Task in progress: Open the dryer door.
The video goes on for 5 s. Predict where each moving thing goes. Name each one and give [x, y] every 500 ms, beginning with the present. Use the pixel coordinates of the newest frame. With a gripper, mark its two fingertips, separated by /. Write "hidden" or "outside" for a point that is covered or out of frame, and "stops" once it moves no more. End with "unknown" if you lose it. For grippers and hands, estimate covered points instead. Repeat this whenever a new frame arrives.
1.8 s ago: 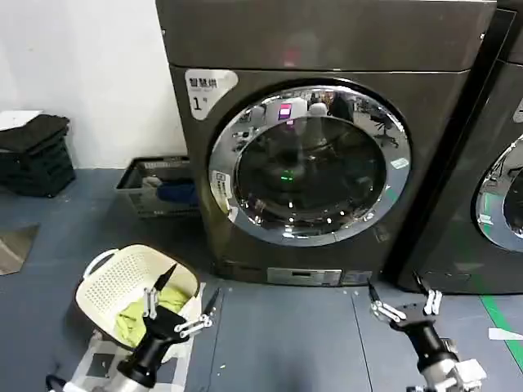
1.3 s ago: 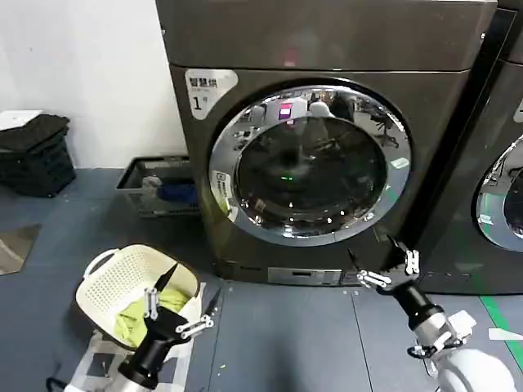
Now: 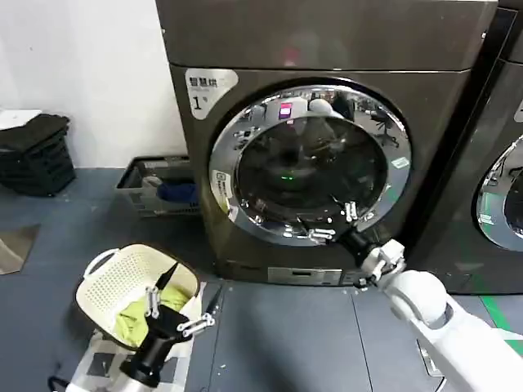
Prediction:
round chrome and glass dryer door: [310, 166] [310, 166] [310, 166] [310, 166] [310, 166] [310, 166] [309, 166] [305, 167] [302, 172] [302, 178] [304, 187]
left gripper: [177, 262]/[222, 286] [178, 262]/[222, 285] [179, 263]/[223, 285] [179, 262]/[222, 284] [178, 262]/[222, 284] [176, 262]/[221, 284] [176, 262]/[221, 283] [175, 262]/[220, 282] [169, 261]/[214, 277] [152, 253]/[196, 265] [133, 236]/[175, 247]
right gripper: [297, 216]/[331, 195] [274, 212]/[308, 190] [250, 208]/[284, 186] [232, 209]/[266, 186] [221, 207]/[254, 182] [209, 205]/[242, 179] [200, 204]/[234, 175] [195, 208]/[229, 177] [193, 222]/[226, 188] [195, 244]/[227, 204] [206, 271]/[233, 224]

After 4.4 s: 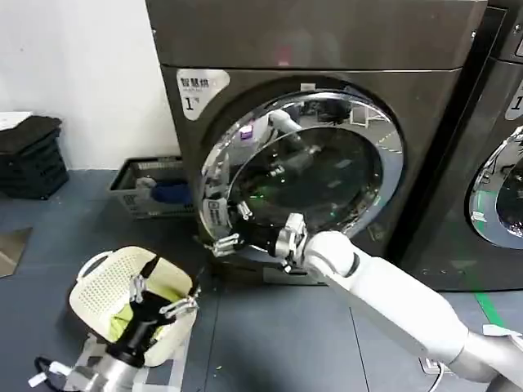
round chrome and glass dryer door: [302, 176] [303, 185] [307, 194] [315, 206] [323, 213] [334, 221] [362, 238] [390, 255] [418, 262] [453, 262] [482, 251]
left gripper: [159, 256]/[203, 269] [133, 240]/[176, 251] [137, 217]/[176, 231] [170, 202]/[204, 222] [220, 204]/[246, 234] [266, 206]/[286, 244] [294, 212]/[320, 250] [323, 218]/[353, 255] [351, 218]/[379, 258] [381, 217]/[406, 258] [404, 214]/[430, 253]
right gripper: [193, 238]/[226, 201] [204, 266]/[232, 219] [215, 291]/[240, 241] [241, 312]/[260, 258] [282, 312]/[298, 259] [315, 313]/[328, 259] outside outside outside outside outside

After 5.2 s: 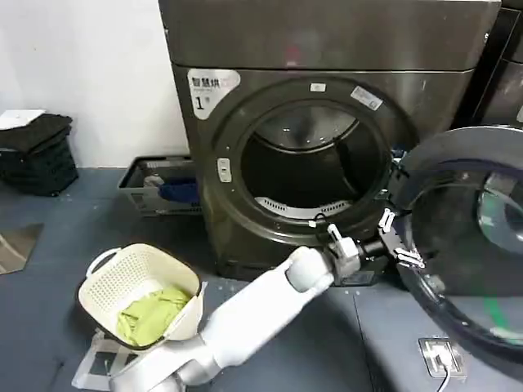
round chrome and glass dryer door: [492, 246] [493, 237] [494, 228] [494, 219] stops
left gripper: [412, 212]/[439, 251] [410, 213]/[437, 251] [409, 214]/[436, 251] [407, 215]/[435, 251] [325, 217]/[351, 254] [241, 225]/[266, 258] [148, 262]/[181, 265] [149, 289]/[164, 284] [155, 301]/[166, 294] [161, 301]/[168, 295] [163, 298]/[167, 296]

